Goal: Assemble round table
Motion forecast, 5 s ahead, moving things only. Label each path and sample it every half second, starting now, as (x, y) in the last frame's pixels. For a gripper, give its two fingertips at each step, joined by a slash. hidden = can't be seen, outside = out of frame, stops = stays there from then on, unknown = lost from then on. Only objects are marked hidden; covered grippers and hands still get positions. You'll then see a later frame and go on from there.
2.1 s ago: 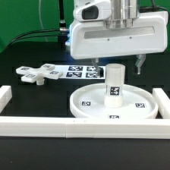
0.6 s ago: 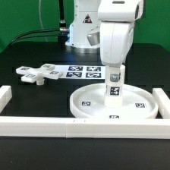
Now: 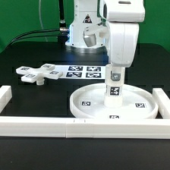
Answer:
gripper: (116, 79)/(112, 72) (114, 78)/(113, 73) (112, 78)/(117, 73) (108, 77)/(121, 74) (106, 76)/(123, 75) (106, 75)/(125, 76) (107, 74)/(124, 77) (103, 67)/(132, 70) (98, 61)/(127, 61) (82, 65)/(110, 64) (75, 65)/(102, 63)

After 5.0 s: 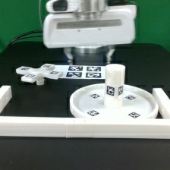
white cross-shaped table base: (39, 74) (39, 74) (39, 74) (39, 74) (39, 74) (39, 74) (39, 74) (39, 74) (39, 73) (44, 71) (57, 64)
gripper: (75, 65)/(102, 63) (47, 62)/(74, 60) (34, 62)/(59, 59) (34, 63)/(58, 60) (27, 68)/(49, 64) (25, 70)/(48, 66) (26, 72)/(49, 68) (27, 74)/(50, 69) (26, 76)/(48, 71) (29, 76)/(47, 72) (32, 75)/(47, 72)

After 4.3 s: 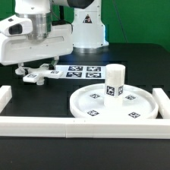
white cross-shaped table base: (39, 73) (52, 66) (64, 59) (95, 51) (111, 49) (118, 49) (117, 54) (114, 61) (114, 63) stops
gripper: (26, 76)/(48, 72) (30, 76)/(46, 73) (44, 65)/(60, 62) (86, 51)/(104, 49) (95, 51)/(115, 49) (107, 49)/(127, 47) (106, 54)/(125, 52) (104, 63)/(123, 60) (104, 65)/(123, 62) (104, 65)/(123, 62) (104, 64)/(125, 63)

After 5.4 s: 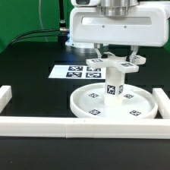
gripper: (107, 63)/(127, 65) (110, 63)/(123, 67) (114, 63)/(118, 68) (115, 62)/(116, 68) (115, 52)/(120, 58) (114, 52)/(126, 57) (108, 53)/(134, 54) (105, 55)/(136, 52) (108, 57)/(138, 51) (108, 60)/(128, 53) (110, 61)/(122, 53)

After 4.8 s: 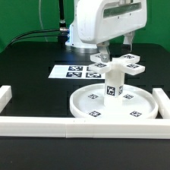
gripper: (109, 60)/(125, 53) (116, 62)/(119, 55) (118, 65)/(114, 57) (116, 71)/(113, 61) (115, 70)/(113, 64) (114, 70)/(114, 64) (107, 69)/(120, 65) (106, 68)/(124, 66) (106, 67)/(127, 67) (107, 66)/(125, 68) (109, 65)/(121, 69)

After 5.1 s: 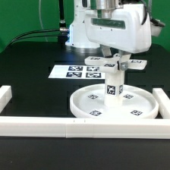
gripper: (110, 65)/(121, 69) (115, 65)/(117, 70) (116, 61)/(118, 68) (113, 58)/(124, 63) (112, 57)/(138, 60) (107, 54)/(138, 54) (105, 56)/(136, 52) (104, 61)/(129, 53) (109, 62)/(123, 54) (110, 67)/(120, 58) (109, 69)/(120, 60)

